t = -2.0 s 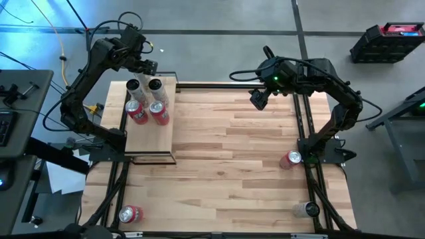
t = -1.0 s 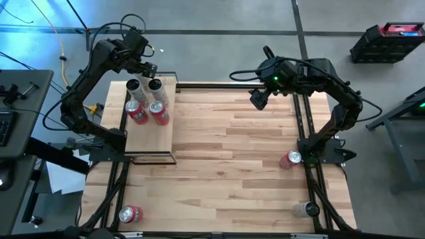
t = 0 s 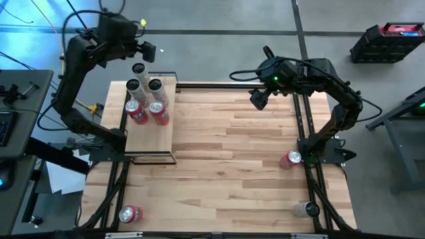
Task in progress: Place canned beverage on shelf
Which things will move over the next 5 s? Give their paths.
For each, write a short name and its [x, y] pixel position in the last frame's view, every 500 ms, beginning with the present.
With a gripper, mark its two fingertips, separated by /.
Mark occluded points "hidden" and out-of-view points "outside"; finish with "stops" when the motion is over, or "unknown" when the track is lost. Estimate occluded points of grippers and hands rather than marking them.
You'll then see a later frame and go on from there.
slim silver can: [306, 210] [306, 210] [306, 210] [306, 210] [306, 210] hidden hidden hidden hidden [300, 207] [263, 185]
robot's left gripper: [139, 42]/[153, 47] [164, 36]/[173, 49] [178, 53]/[177, 73] [181, 58]/[179, 78] [202, 69]/[200, 90] [203, 99]/[197, 119] [203, 108]/[199, 128] [202, 115]/[197, 135] [196, 114]/[191, 134] [191, 111]/[186, 132] [187, 113]/[182, 133]
robot's right gripper: [250, 92]/[261, 78] [255, 109]/[266, 98] [268, 145]/[279, 136] [285, 177]/[293, 165] [300, 197]/[307, 183] [307, 216]/[308, 200] [309, 217]/[309, 200] [311, 223]/[312, 204] [309, 216]/[312, 201] [305, 211]/[307, 199] [274, 187]/[275, 175]

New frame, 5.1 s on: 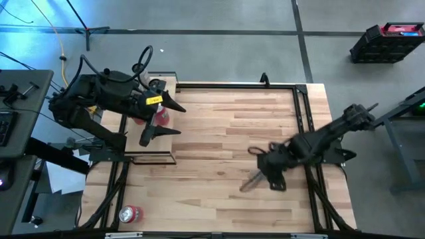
slim silver can: [254, 180] [237, 138] [229, 128] [222, 118] [231, 129] [230, 129] [229, 128] [226, 126] [220, 123] stops
robot's left gripper: [186, 112]/[181, 133] [183, 105]/[182, 124] [184, 86]/[187, 103] [179, 87]/[179, 105] [168, 85]/[167, 104] [169, 86]/[168, 104] [169, 86]/[168, 104] [169, 86]/[168, 104] [169, 85]/[168, 104] [176, 84]/[175, 102] [193, 73]/[194, 90]
robot's right gripper: [268, 180]/[268, 168] [248, 142]/[242, 131] [227, 124]/[220, 115] [231, 119]/[224, 110] [242, 130]/[233, 123] [240, 130]/[231, 123] [237, 129]/[227, 119] [235, 120]/[225, 110] [226, 111]/[215, 101] [224, 108]/[217, 94] [237, 94]/[242, 77]

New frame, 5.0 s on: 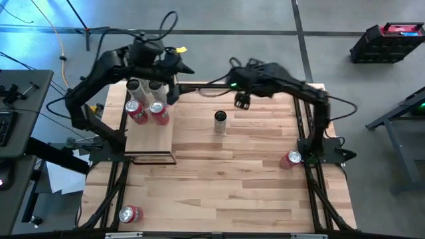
slim silver can: [220, 123] [220, 123] [220, 123] [220, 123] [220, 123] [220, 123] [220, 123] [220, 123] [220, 123] [219, 118] [208, 95]
robot's left gripper: [194, 73]/[195, 89] [215, 75]/[215, 90] [221, 90]/[222, 103] [219, 98]/[220, 111] [222, 108]/[222, 120] [224, 107]/[225, 120] [224, 110]/[224, 123] [222, 109]/[222, 121] [221, 111]/[222, 123] [221, 111]/[221, 121] [212, 86]/[216, 95]
robot's right gripper: [239, 92]/[244, 76] [269, 85]/[284, 74] [272, 98]/[287, 88] [272, 95]/[287, 85] [271, 94]/[286, 84] stops

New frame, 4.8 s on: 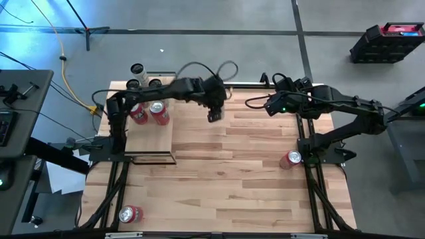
slim silver can: [218, 112] [196, 76] [175, 65] [165, 68] [162, 70] [162, 70] [167, 71] [173, 72] [187, 75] [190, 79] [198, 87]
robot's left gripper: [218, 101]/[220, 110] [191, 65]/[199, 72] [163, 54]/[174, 58] [151, 58]/[163, 61] [153, 62]/[164, 64] [151, 61]/[162, 62] [151, 59]/[163, 60] [160, 62]/[171, 63] [180, 63]/[191, 65] [182, 69]/[193, 71] [191, 76]/[201, 80]
robot's right gripper: [269, 95]/[284, 85] [267, 93]/[283, 84] [266, 95]/[281, 85] [257, 91]/[272, 81] [253, 88]/[267, 77] stops

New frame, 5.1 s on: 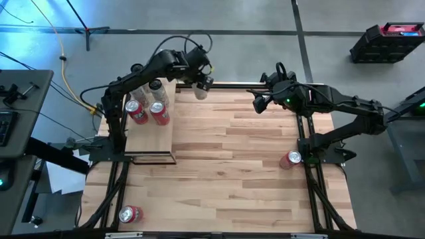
slim silver can: [200, 89] [196, 87] [178, 82] [163, 78] stops
robot's left gripper: [193, 78]/[202, 82] [197, 89]/[205, 94] [164, 68]/[175, 71] [153, 69]/[164, 71] [149, 69]/[160, 69] [152, 73]/[163, 74] stops
robot's right gripper: [252, 90]/[265, 79] [246, 93]/[260, 82] [236, 99]/[249, 88] [233, 98]/[245, 87] [231, 94]/[244, 83] stops

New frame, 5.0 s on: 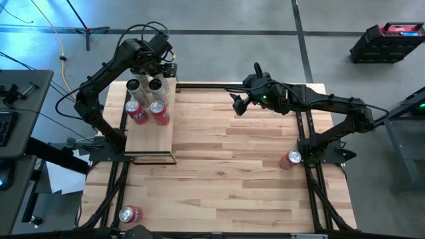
robot's left gripper: [152, 72]/[166, 74] [151, 69]/[165, 71] [151, 72]/[165, 74] [153, 71]/[164, 74] [154, 69]/[164, 73] [155, 68]/[165, 73] [155, 68]/[166, 73] [155, 69]/[167, 75] [156, 65]/[168, 72] [145, 64]/[159, 69] [154, 56]/[168, 62]

